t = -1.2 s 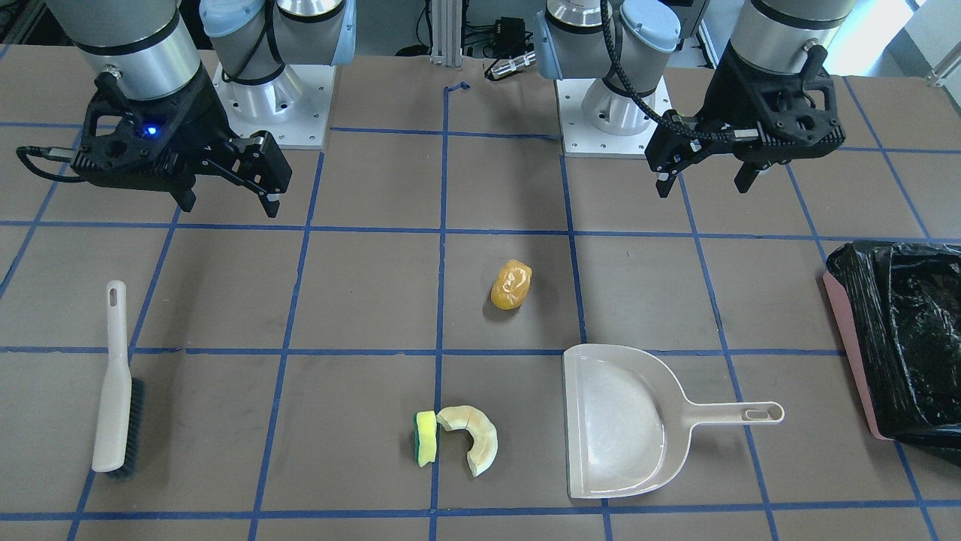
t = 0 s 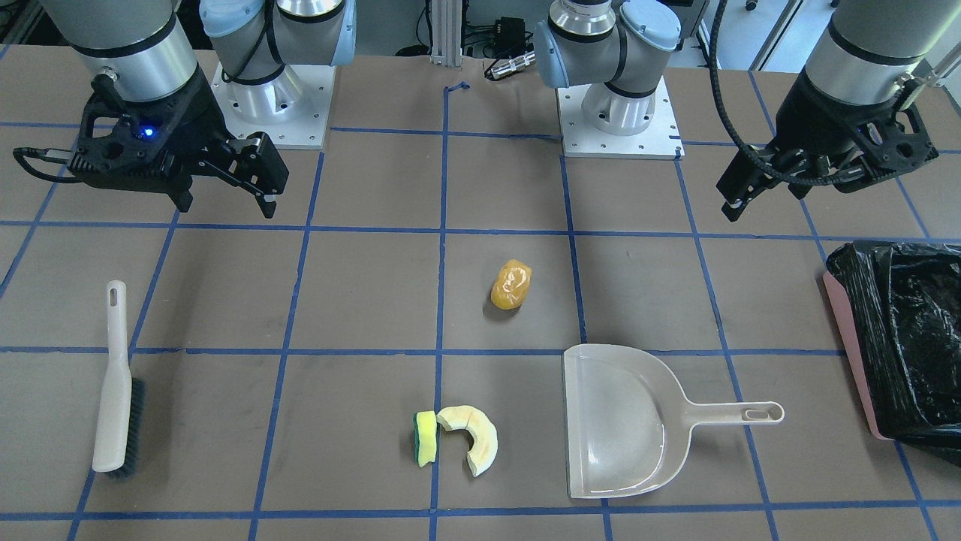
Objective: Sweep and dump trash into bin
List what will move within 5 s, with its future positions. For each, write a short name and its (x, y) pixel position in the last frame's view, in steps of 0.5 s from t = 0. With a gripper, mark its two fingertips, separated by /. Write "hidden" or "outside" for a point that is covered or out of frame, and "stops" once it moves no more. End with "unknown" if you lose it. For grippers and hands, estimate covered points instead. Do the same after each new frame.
beige dustpan: (640, 419) (640, 419) (640, 419) (640, 419) (640, 419) (640, 419) (641, 418) (640, 430) (625, 439) (597, 436) (585, 434)
robot's left gripper: (789, 198)/(729, 219) (777, 218)/(754, 268) (770, 288)/(790, 347) (764, 341)/(795, 400) (755, 376)/(775, 436) (749, 389)/(766, 448) (750, 399)/(764, 449) (757, 416)/(763, 438) (749, 423)/(757, 447) (713, 411)/(720, 434) (701, 404)/(708, 427)
robot's right gripper: (270, 213)/(193, 207) (268, 216)/(192, 210) (263, 218)/(189, 212) (222, 233)/(147, 233) (146, 258)/(73, 262) (134, 305)/(62, 310) (133, 333)/(64, 342) (141, 320)/(75, 328) (146, 309)/(85, 318) (149, 306)/(92, 316) (143, 308)/(101, 315)

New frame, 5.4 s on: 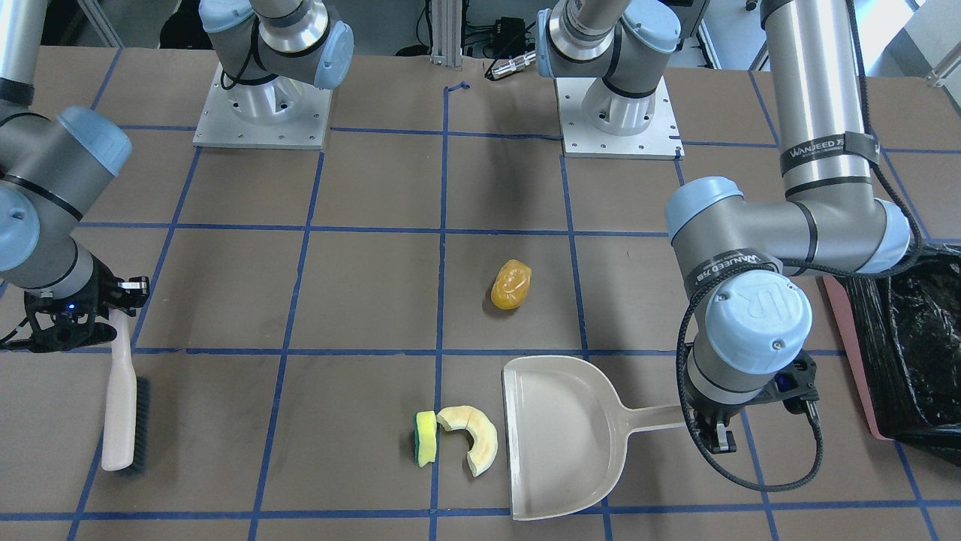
white hand brush: (123, 388) (134, 393) (149, 397) (231, 383) (309, 371) (354, 379) (400, 387) (439, 388) (466, 376) (431, 365) (393, 353)
beige dustpan: (578, 433) (574, 430) (570, 428) (564, 427) (557, 425) (547, 426) (537, 426) (521, 424) (494, 415) stops
yellow-green sponge: (425, 437) (425, 437) (425, 437) (425, 437) (426, 437) (437, 437) (448, 437) (463, 435) (486, 430) (480, 428) (472, 426)
pale crescent-shaped food piece: (471, 436) (471, 436) (471, 436) (470, 436) (469, 436) (472, 438) (475, 439) (483, 441) (499, 445) stops
robot's left gripper: (692, 404)/(698, 427) (684, 401)/(690, 424) (683, 402)/(688, 425) (671, 401)/(676, 424) (669, 401)/(674, 424) (662, 400)/(667, 423) (649, 401)/(653, 424) (637, 407)/(641, 430) (609, 412)/(609, 435) (588, 413)/(587, 434) (600, 416)/(599, 437)
robot's right gripper: (133, 310)/(112, 313) (128, 314)/(109, 315) (179, 318)/(161, 317) (264, 299)/(247, 297) (337, 284)/(320, 283) (391, 286)/(375, 285) (416, 314)/(400, 313) (459, 316)/(443, 315) (483, 304)/(468, 303) (462, 290)/(446, 289) (420, 263)/(403, 262)

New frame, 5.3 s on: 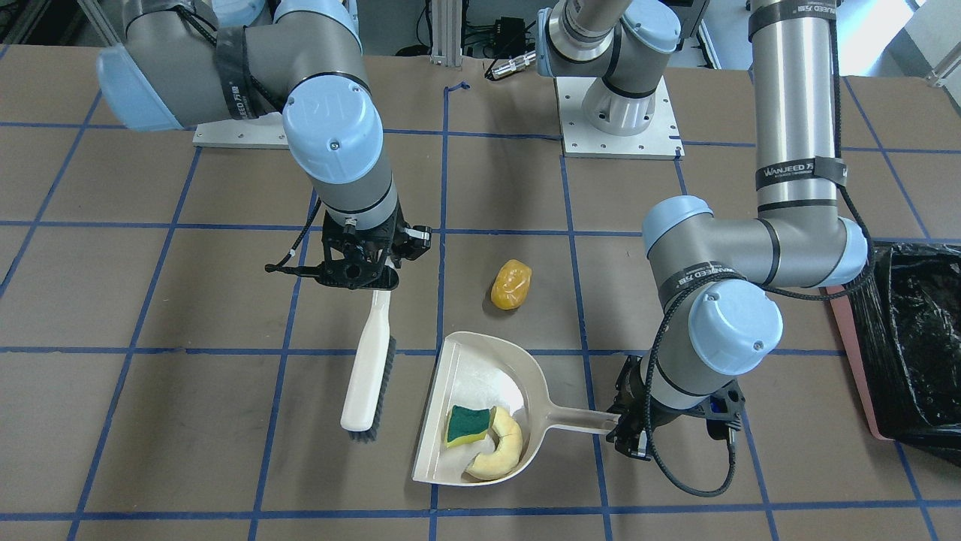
white hand brush: (372, 347) (353, 322) (366, 292) (399, 257) (415, 253) (430, 249) (459, 255) (489, 260) (508, 258) (509, 252) (488, 245)
beige dustpan: (493, 412) (530, 397) (575, 365) (624, 322) (619, 308) (611, 295) (590, 297) (569, 299) (543, 297) (528, 298) (531, 303)
orange-brown potato: (510, 284) (510, 284) (510, 284) (510, 284) (510, 284) (511, 284) (517, 285) (523, 287) (533, 280) stops
yellow-green sponge: (468, 425) (503, 412) (546, 382) (594, 340) (592, 325) (587, 311) (568, 315) (549, 319) (537, 319) (529, 317) (528, 314)
pale crescent-shaped food piece: (499, 445) (539, 431) (583, 399) (631, 355) (626, 337) (619, 320) (598, 323) (578, 326) (556, 323) (542, 323) (543, 329)
robot's left gripper: (611, 417)/(610, 438) (645, 402)/(646, 424) (716, 364)/(720, 387) (746, 315)/(749, 336) (723, 291)/(727, 310) (712, 275)/(715, 292) (691, 272)/(695, 289) (667, 278)/(671, 294) (643, 285)/(646, 301) (623, 291)/(624, 307) (635, 299)/(635, 316)
robot's right gripper: (397, 262)/(380, 260) (371, 244)/(353, 242) (375, 208)/(358, 207) (412, 184)/(397, 182) (436, 186)/(422, 185) (447, 185)/(434, 183) (468, 188)/(454, 187) (501, 197)/(488, 196) (520, 199)/(506, 198) (524, 192)/(510, 191) (497, 178)/(483, 177)

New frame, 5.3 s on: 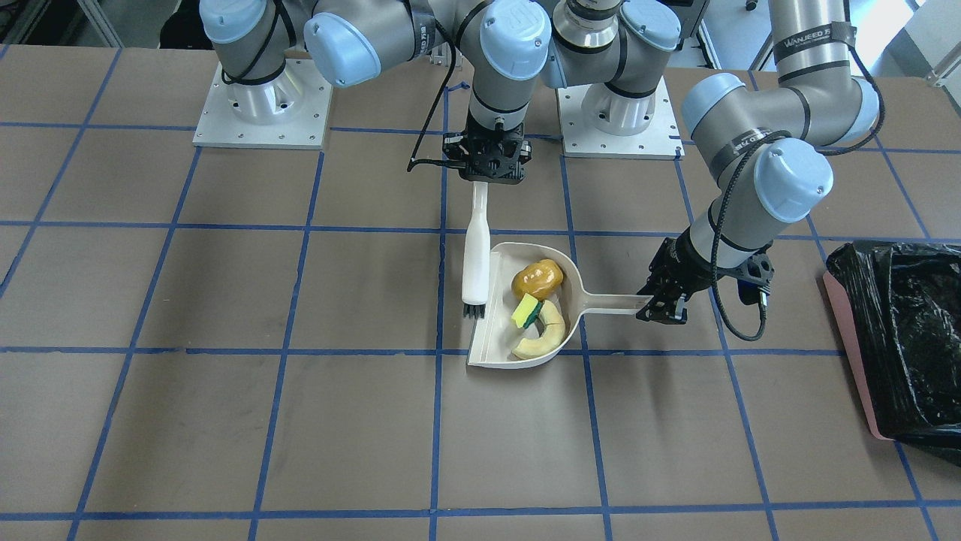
white hand brush: (476, 240) (392, 284) (308, 328) (244, 357) (186, 382) (128, 406) (123, 402) (118, 397) stops
beige dustpan: (533, 305) (541, 312) (548, 319) (607, 333) (682, 349) (756, 365) (808, 348) (860, 331) (907, 318) (940, 307) (959, 293)
orange-brown potato: (538, 280) (540, 284) (543, 288) (593, 298) (657, 311) (721, 323) (777, 309) (833, 295) (882, 284) (920, 275) (954, 263)
yellow-green sponge: (527, 313) (532, 319) (537, 325) (596, 340) (672, 357) (747, 374) (806, 358) (865, 342) (914, 327) (939, 319) hidden
pale crescent-shaped food piece: (544, 332) (550, 340) (557, 347) (621, 361) (701, 378) (781, 394) (838, 378) (896, 362) (941, 349) (959, 343) hidden
robot's left gripper: (639, 300)/(639, 317) (642, 297)/(642, 316) (652, 302)/(654, 321) (712, 308)/(719, 329) (795, 313)/(809, 334) (875, 293)/(895, 316) (940, 275)/outside outside outside outside outside
robot's right gripper: (485, 178)/(470, 177) (435, 201)/(419, 199) (347, 244)/(330, 242) (250, 276)/(232, 274) (185, 309)/(166, 308) (158, 321)/(139, 321) (144, 318)/(126, 317) (144, 316)/(126, 316) (144, 319)/(123, 318) (151, 327)/(103, 324) (158, 326)/(94, 323)

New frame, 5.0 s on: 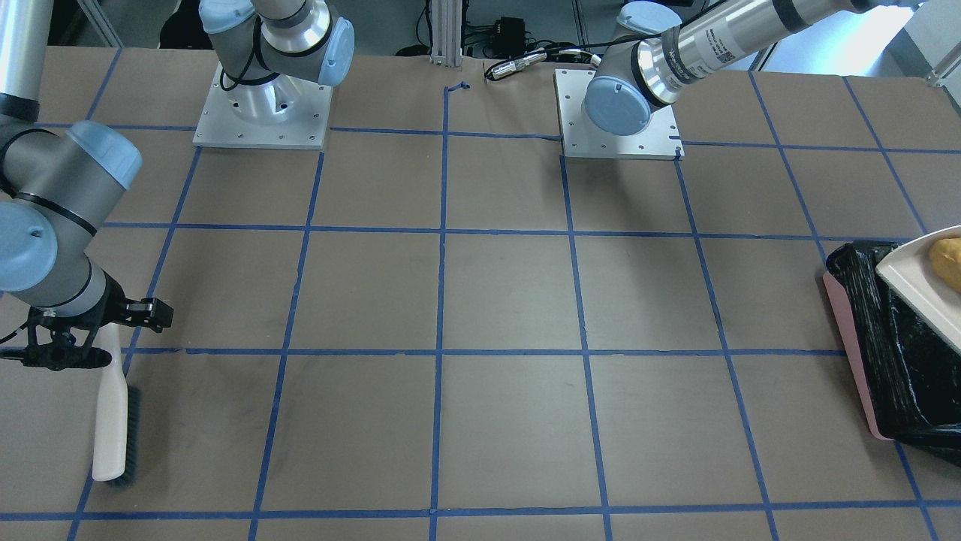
beige dustpan: (959, 293) hidden hidden hidden hidden hidden (959, 338) (942, 383) (896, 441) (800, 449) (736, 445)
orange-brown potato: (954, 263) hidden hidden hidden hidden (913, 368) (913, 368) hidden hidden (913, 368) hidden
robot's left gripper: outside outside outside outside outside outside outside outside outside (949, 403)/outside (843, 417)/(853, 442)
robot's right gripper: (158, 326)/(94, 323) (157, 325)/(94, 322) (143, 322)/(75, 318) (132, 309)/(61, 304) (125, 290)/(51, 287) (131, 275)/(57, 273) (138, 254)/(64, 248) (215, 242)/(140, 237) (255, 243)/(181, 238) (264, 243)/(191, 238) (257, 239)/(180, 234)

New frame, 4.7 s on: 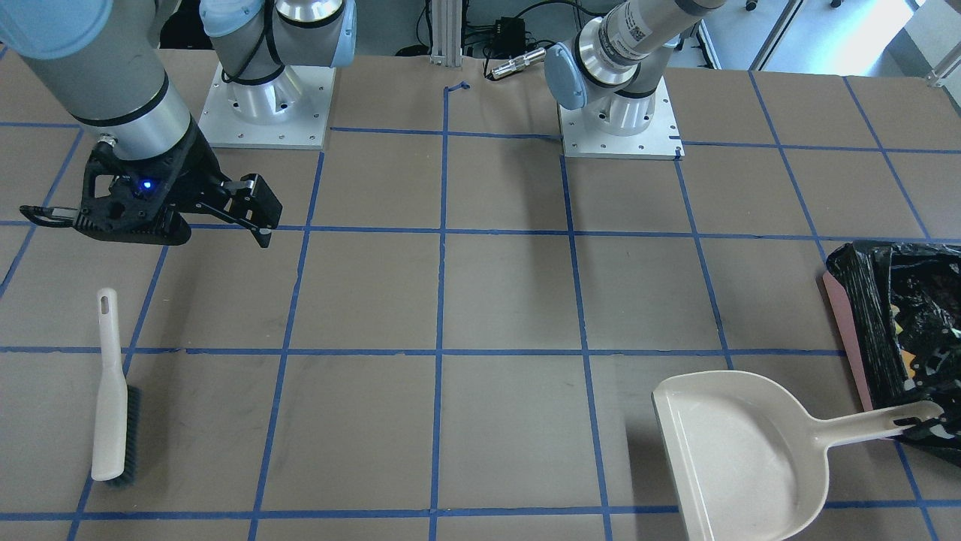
beige dustpan: (758, 452) (719, 440) (679, 428) (659, 421) (658, 420) (656, 422) (654, 426) stops
robot's left gripper: (896, 410)/(912, 435) (814, 419)/(822, 442) (776, 417)/(781, 439) (759, 413)/(764, 434) (765, 410)/(771, 431) (756, 409)/(761, 430) (758, 416)/(764, 437) (769, 408)/(780, 443) (824, 388)/(846, 446) (897, 369)/(908, 424) (908, 328)/(874, 370)
robot's right gripper: (265, 242)/(191, 237) (256, 239)/(179, 233) (285, 234)/(210, 227) (290, 235)/(214, 227) (268, 241)/(191, 232) (254, 245)/(178, 237) stops

